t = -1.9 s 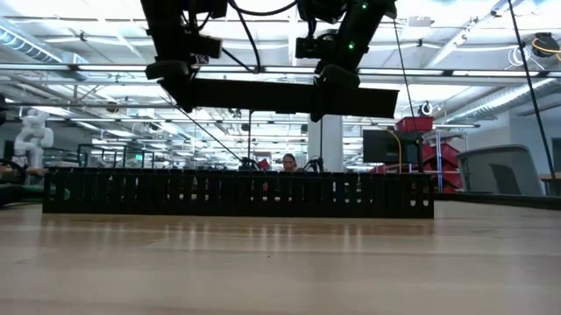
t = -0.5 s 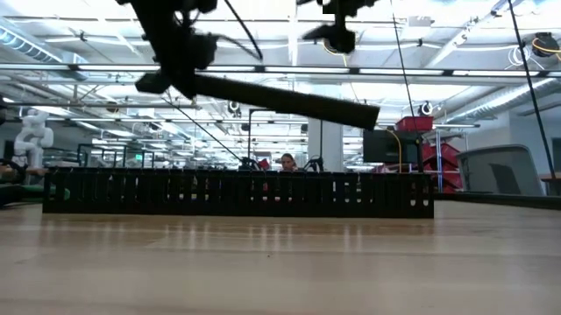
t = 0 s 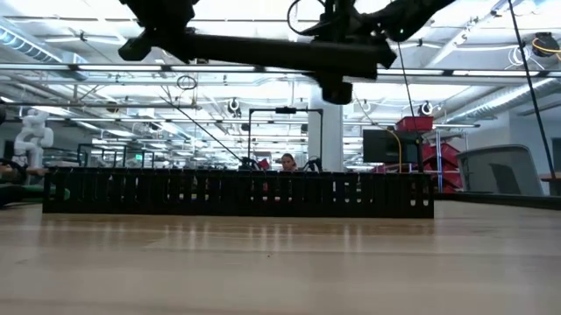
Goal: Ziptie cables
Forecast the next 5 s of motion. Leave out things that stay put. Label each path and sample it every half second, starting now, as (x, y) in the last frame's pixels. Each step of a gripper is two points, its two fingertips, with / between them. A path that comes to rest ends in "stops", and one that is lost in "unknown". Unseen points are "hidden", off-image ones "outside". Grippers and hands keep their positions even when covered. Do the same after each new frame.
long black cable duct cover: (279, 53) (285, 39) (283, 41) (282, 33) (283, 34) (282, 37) (281, 37) (279, 41) stops
robot's left gripper: (191, 61)/(190, 62) (198, 55)/(197, 56) (196, 60)/(194, 61) (200, 63)/(198, 65) (205, 57)/(202, 62) (214, 46)/(210, 55) (207, 41)/(204, 51) (176, 65)/(169, 72) (184, 52)/(183, 60) (179, 48)/(177, 56) (175, 69)/(149, 85)
robot's right gripper: (301, 34)/(302, 72) (272, 43)/(270, 82) (270, 9)/(263, 50) (268, 3)/(260, 39) (266, 22)/(266, 25) (267, 25)/(267, 25) (268, 25)/(268, 26) (268, 31)/(268, 32) (270, 31)/(270, 32) (270, 29)/(270, 29) (269, 34)/(269, 34)

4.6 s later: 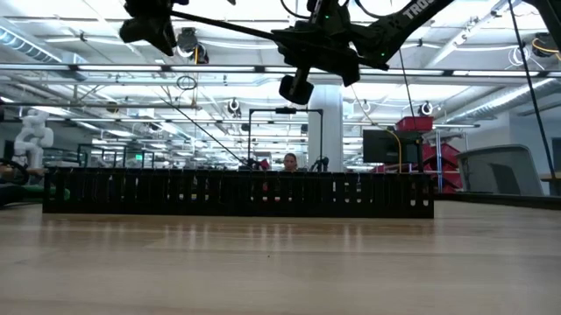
long black cable duct cover: (277, 38) (277, 40) (277, 43) (277, 37) (279, 40) (291, 77) (299, 113) (304, 105) (296, 99) (284, 94) (278, 86)
robot's left gripper: (180, 49)/(176, 57) (173, 70)/(144, 89) (169, 51)/(153, 75) (145, 22)/(130, 24) (176, 11)/(174, 7) (161, 21)/(126, 8) (147, 40)/(100, 17) (147, 51)/(101, 13) (169, 71)/(141, 70) (186, 51)/(163, 64) (184, 73)/(160, 86)
robot's right gripper: (270, 29)/(270, 29) (269, 34)/(269, 35) (270, 34)/(270, 35) (270, 26)/(270, 26) (273, 29)/(272, 29) (282, 73)/(282, 73) (322, 132)/(322, 132) (318, 124)/(318, 124) (315, 98)/(315, 98) (284, 107)/(284, 107) (271, 86)/(271, 86)

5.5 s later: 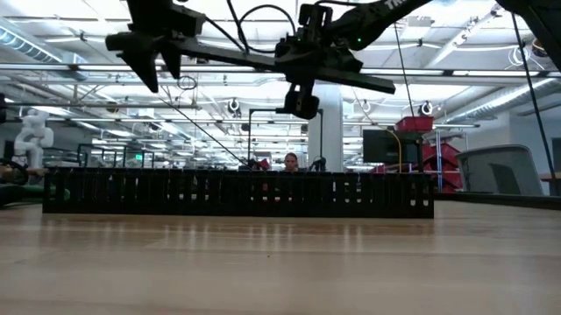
long black cable duct cover: (279, 65) (277, 81) (277, 81) (277, 79) (277, 77) (277, 75) (275, 88) (281, 92) (282, 136) (282, 168) (289, 174)
robot's left gripper: (177, 79)/(157, 92) (183, 76)/(163, 90) (187, 78)/(168, 91) (185, 80)/(168, 93) (182, 79)/(171, 88) (183, 79)/(172, 88) (180, 81)/(169, 89) (183, 87)/(172, 93) (177, 129)/(165, 137) (177, 161)/(166, 171) (195, 174)/(187, 184)
robot's right gripper: (274, 64)/(274, 64) (277, 82)/(277, 82) (274, 81)/(274, 81) (272, 75)/(272, 75) (271, 72)/(271, 72) (270, 68)/(270, 75) (268, 58)/(267, 87) (270, 83)/(271, 109) (271, 102)/(274, 123) (290, 146)/(290, 146) (272, 148)/(274, 148)

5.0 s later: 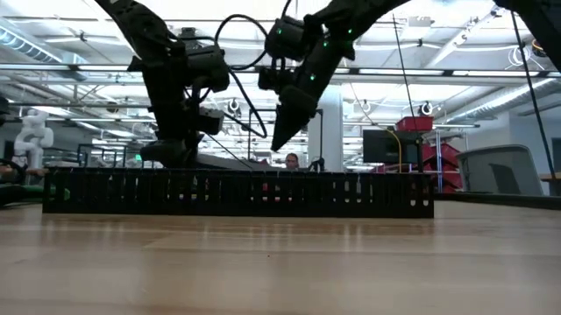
long black cable duct cover: (289, 174) (291, 173) (293, 172) (294, 171) (294, 171) (295, 171) (297, 171) (302, 172) (307, 174) (312, 176) (325, 178)
robot's left gripper: (195, 174)/(187, 184) (197, 172)/(190, 182) (200, 171)/(194, 181) (205, 169)/(199, 179) (208, 168)/(203, 178) (208, 168)/(203, 178) (213, 161)/(206, 171) (214, 155)/(208, 166) (224, 152)/(218, 163) (212, 158)/(201, 171) (201, 150)/(184, 172)
robot's right gripper: (272, 148)/(274, 148) (271, 160)/(269, 156) (266, 172)/(267, 162) (265, 172)/(270, 165) (267, 179)/(272, 172) (268, 178)/(271, 173) (271, 179)/(274, 174) (283, 181)/(284, 176) (286, 183)/(287, 177) (288, 187)/(291, 182) (292, 187)/(294, 182)

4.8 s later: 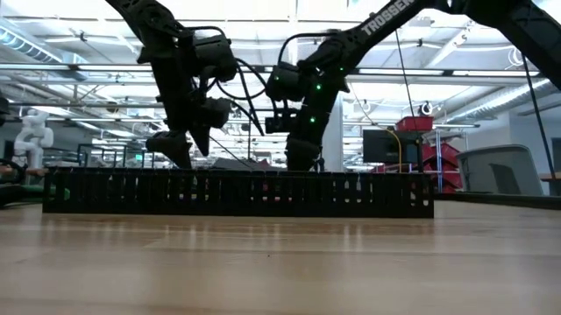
long black cable duct cover: (316, 178) (339, 178) (356, 184) (363, 196) (364, 200) stops
robot's left gripper: (206, 155)/(191, 174) (199, 146)/(183, 168) (193, 151)/(183, 171) (194, 151)/(183, 171) (194, 135)/(186, 154) (193, 126)/(188, 144) stops
robot's right gripper: (288, 186)/(291, 181) (319, 192)/(321, 188) (338, 202)/(340, 200) (339, 203)/(342, 200) (298, 185)/(306, 186) (288, 191)/(297, 191) (275, 191)/(285, 190) (284, 197)/(292, 195) (285, 197)/(293, 195) (289, 196)/(292, 196) (293, 193)/(295, 193)

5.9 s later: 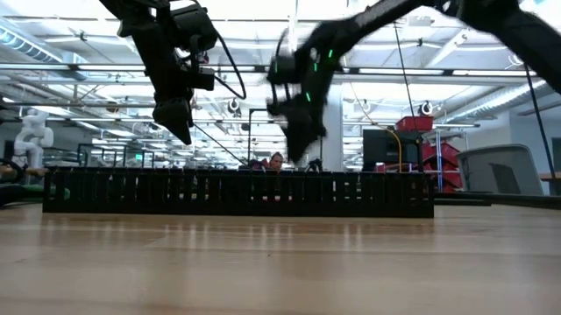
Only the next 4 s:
long black cable duct cover: (373, 200) (373, 200) (373, 200) (373, 200) (373, 200) (373, 200) (373, 200) (384, 201) (408, 204)
robot's left gripper: (192, 127)/(190, 143) (190, 127)/(189, 144) (189, 128)/(189, 144) (189, 125)/(189, 141) (185, 127)/(184, 142) (194, 123)/(196, 138) stops
robot's right gripper: (288, 165)/(298, 167) (330, 156)/(342, 154) (350, 163)/(350, 163) (303, 165)/(303, 165) (344, 168)/(344, 169) (380, 182)/(380, 182) (361, 202)/(361, 202) (347, 202)/(347, 202) (342, 194)/(342, 194)

